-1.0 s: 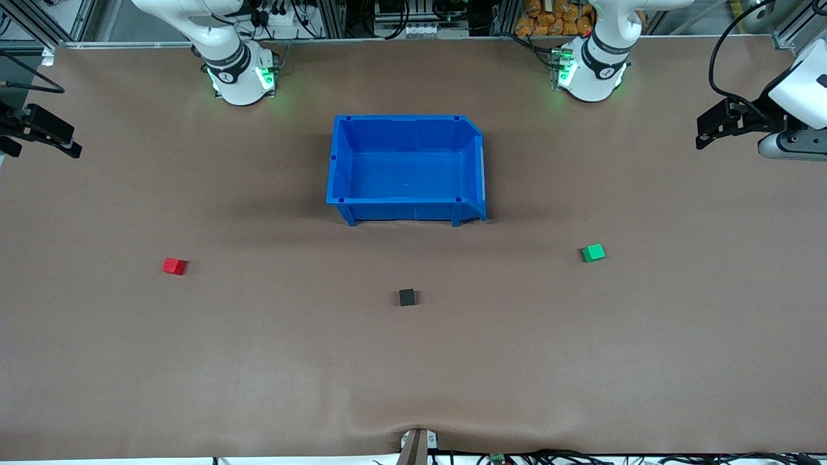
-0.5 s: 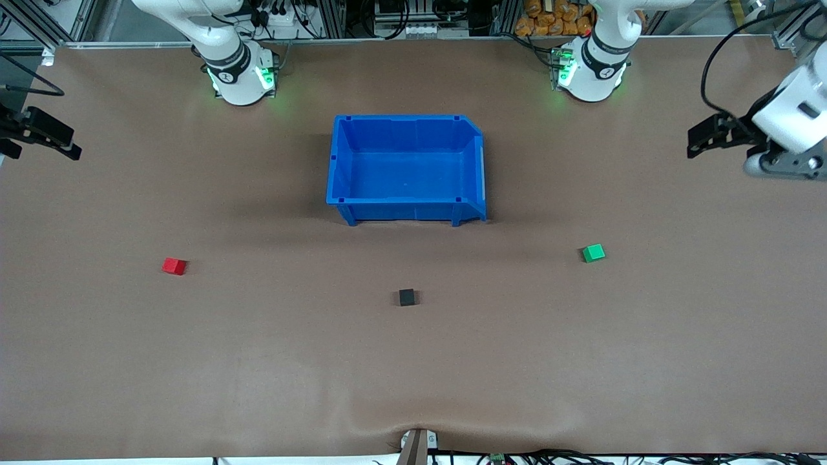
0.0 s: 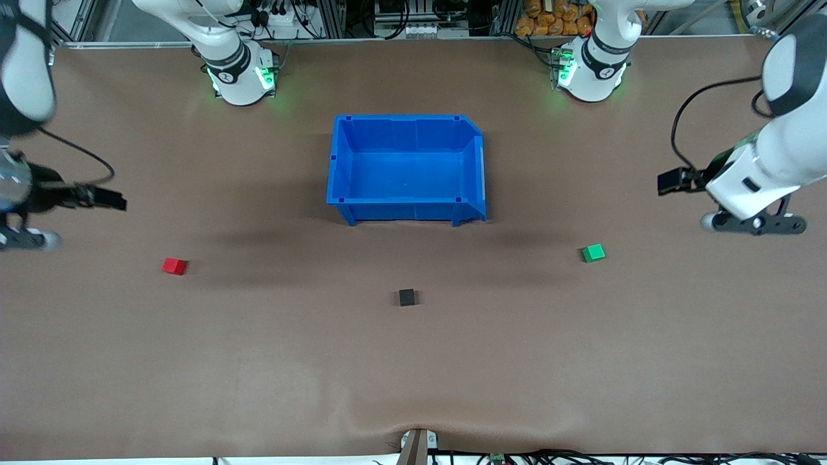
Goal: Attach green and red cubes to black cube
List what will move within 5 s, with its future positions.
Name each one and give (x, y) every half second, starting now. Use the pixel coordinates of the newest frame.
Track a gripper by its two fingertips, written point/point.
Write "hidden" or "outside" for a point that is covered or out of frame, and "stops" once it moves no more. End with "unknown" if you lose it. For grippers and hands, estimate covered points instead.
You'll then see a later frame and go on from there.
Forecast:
red cube: (174, 266) (174, 266) (174, 266) (174, 266) (174, 266) (206, 266) (268, 285) (326, 298) (363, 299) (389, 297) (398, 294)
green cube: (593, 253) (593, 253) (593, 254) (590, 255) (588, 257) (583, 271) (549, 285) (500, 288) (473, 289) (462, 292) (445, 291)
robot's left gripper: (665, 195)/(715, 196) (618, 238)/(657, 235) (588, 267)/(621, 260) (583, 265)/(614, 257) (587, 262)/(599, 256) (587, 281)/(596, 272) (560, 294)/(565, 280) (500, 294)/(500, 279) (474, 293)/(472, 278) (468, 298)/(465, 284) (447, 295)/(444, 281)
robot's right gripper: (76, 203)/(123, 205) (115, 237)/(152, 242) (136, 253)/(170, 258) (153, 265)/(178, 270) (165, 266)/(178, 269) (192, 261)/(203, 269) (267, 273)/(273, 287) (327, 293)/(328, 308) (370, 293)/(370, 308) (389, 291)/(389, 305) (397, 282)/(396, 308)

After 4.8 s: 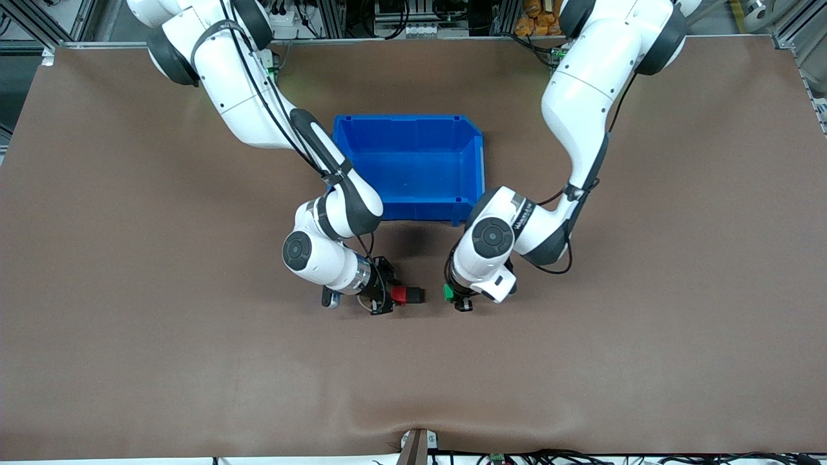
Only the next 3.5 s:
green cube: (451, 292) (435, 289) (431, 293) (427, 294) stops
robot's left gripper: (456, 297)/(454, 283) (440, 293)/(438, 279) (438, 299)/(435, 285) (429, 302)/(427, 288) (428, 312)/(425, 280) (499, 335)/(501, 295) (605, 310)/(621, 269) (673, 226)/(713, 203)
robot's right gripper: (399, 285)/(398, 303) (374, 268)/(377, 303) (295, 276)/(301, 318) (167, 235)/(191, 272) (71, 189)/(117, 203) (48, 150)/(98, 158) (52, 134)/(102, 139) (38, 132)/(90, 136)

